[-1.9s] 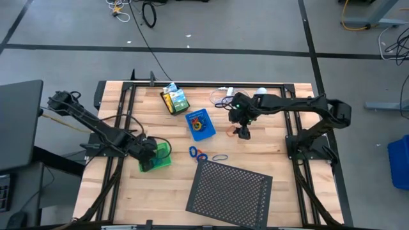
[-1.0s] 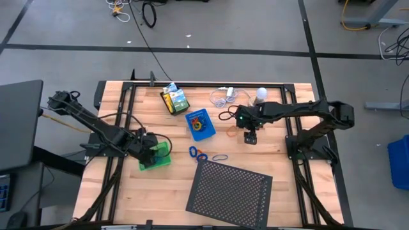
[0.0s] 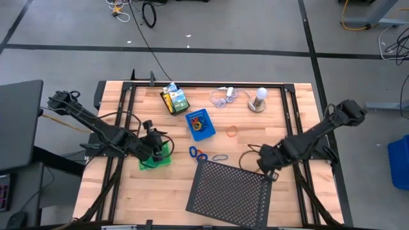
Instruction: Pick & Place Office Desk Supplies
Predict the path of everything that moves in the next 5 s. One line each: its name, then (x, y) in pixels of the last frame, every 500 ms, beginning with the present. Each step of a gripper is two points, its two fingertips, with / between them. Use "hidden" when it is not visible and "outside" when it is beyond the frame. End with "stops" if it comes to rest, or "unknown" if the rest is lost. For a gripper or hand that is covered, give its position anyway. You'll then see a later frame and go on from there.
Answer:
black perforated mat: (231, 194) (229, 195) (219, 193) (216, 193) stops
robot's left gripper: (168, 133)/(170, 140) (168, 131)/(170, 138) (169, 131)/(171, 138) (169, 131)/(171, 138) (169, 128)/(171, 135) (168, 123)/(171, 129) (169, 122)/(172, 129) (170, 121)/(174, 128) (175, 120)/(178, 126) (186, 120)/(189, 127) (201, 118)/(202, 126)
robot's right gripper: (274, 165)/(274, 165) (270, 180)/(270, 180) (255, 171)/(255, 171) (241, 156)/(241, 156) (244, 137)/(244, 131) (242, 135)/(240, 125) (238, 139)/(235, 131) (236, 137)/(236, 136) (235, 129)/(235, 129) (226, 126)/(226, 126) (217, 135)/(217, 135)

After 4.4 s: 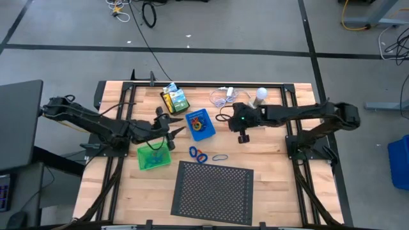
orange rubber band: hidden hidden hidden (213, 132) hidden hidden hidden hidden hidden hidden (157, 158)
robot's left gripper: (183, 119)/(186, 126) (199, 119)/(200, 126) (209, 123)/(207, 131) (219, 129)/(217, 134) (216, 129)/(216, 130) (190, 129)/(190, 129) (163, 144)/(163, 144) (154, 154)/(154, 155) (154, 153)/(155, 159) (156, 153)/(158, 162) (170, 135)/(172, 145)
robot's right gripper: (229, 126)/(229, 126) (217, 134)/(217, 134) (217, 135)/(217, 135) (217, 135)/(217, 135) (216, 133)/(215, 128) (221, 138)/(217, 125) (223, 139)/(220, 127) (225, 140)/(223, 128) (231, 139)/(230, 128) (237, 142)/(235, 131) (240, 142)/(239, 132)

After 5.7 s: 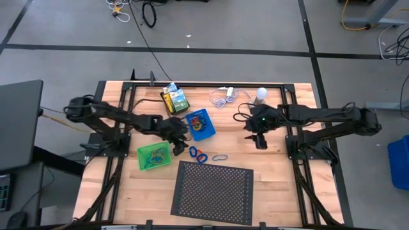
thick blue hair tie: (193, 151) (193, 151) (195, 152) (195, 154) (195, 151) hidden hidden (201, 123) stops
robot's left gripper: (186, 139)/(188, 146) (189, 141)/(191, 148) (193, 142)/(194, 150) (195, 149)/(196, 155) (195, 148)/(195, 149) (195, 133)/(195, 134) (197, 120)/(198, 121) (196, 120)/(198, 129) (195, 139)/(196, 148) (197, 144)/(199, 152) (198, 144)/(200, 152)

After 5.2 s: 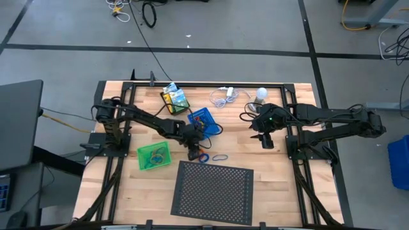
red hair tie: (201, 154) (196, 148) (194, 133) (199, 122) (201, 126) (202, 128) (203, 127) (204, 127) (208, 127) stops
thick blue hair tie: (204, 158) (205, 156) (204, 156) (204, 156) (204, 156) (204, 156) (204, 156) (204, 156) (205, 157) (206, 143) (206, 129)
robot's left gripper: (199, 143)/(200, 150) (192, 146)/(192, 146) (190, 130)/(190, 130) (195, 118)/(195, 118) (199, 119)/(201, 128) (194, 135)/(195, 144) (197, 145)/(198, 154) (202, 150)/(202, 159) (205, 152)/(205, 159) (201, 154)/(201, 154) (204, 131)/(204, 131)

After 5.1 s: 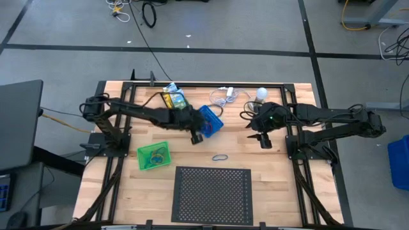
thick blue hair tie: (206, 126) (203, 118) stops
robot's left gripper: (203, 126)/(203, 126) (201, 117)/(201, 118) (204, 115)/(206, 124) (209, 111)/(210, 122) (202, 104)/(203, 116) stops
robot's right gripper: (247, 137)/(246, 128) (245, 137)/(244, 128) (235, 144)/(233, 136) (228, 155)/(225, 147) (225, 161)/(222, 153) (224, 156)/(224, 156) (224, 149)/(224, 149) (228, 152)/(228, 152) (228, 158)/(224, 149) (226, 163)/(221, 155) (222, 161)/(222, 160)

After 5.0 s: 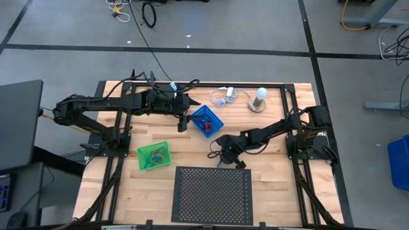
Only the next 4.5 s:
thin light blue rubber band: (220, 162) hidden hidden (195, 122) (195, 122) (195, 121) (193, 120) (187, 123) (169, 139) hidden
robot's left gripper: (200, 105)/(201, 116) (200, 104)/(200, 116) (195, 97)/(195, 110) (187, 106)/(187, 116) (193, 112)/(192, 123) (199, 112)/(197, 124) (198, 119)/(198, 120) (192, 123)/(192, 123) (173, 139)/(173, 139) (161, 150)/(161, 150)
robot's right gripper: (222, 161)/(222, 160) (219, 151)/(219, 151) (204, 136)/(204, 136) (200, 122)/(200, 122) (199, 120)/(199, 120) (200, 120)/(200, 120) (200, 120)/(200, 120) (204, 131)/(203, 122) (213, 134)/(212, 125) (217, 135)/(216, 127)

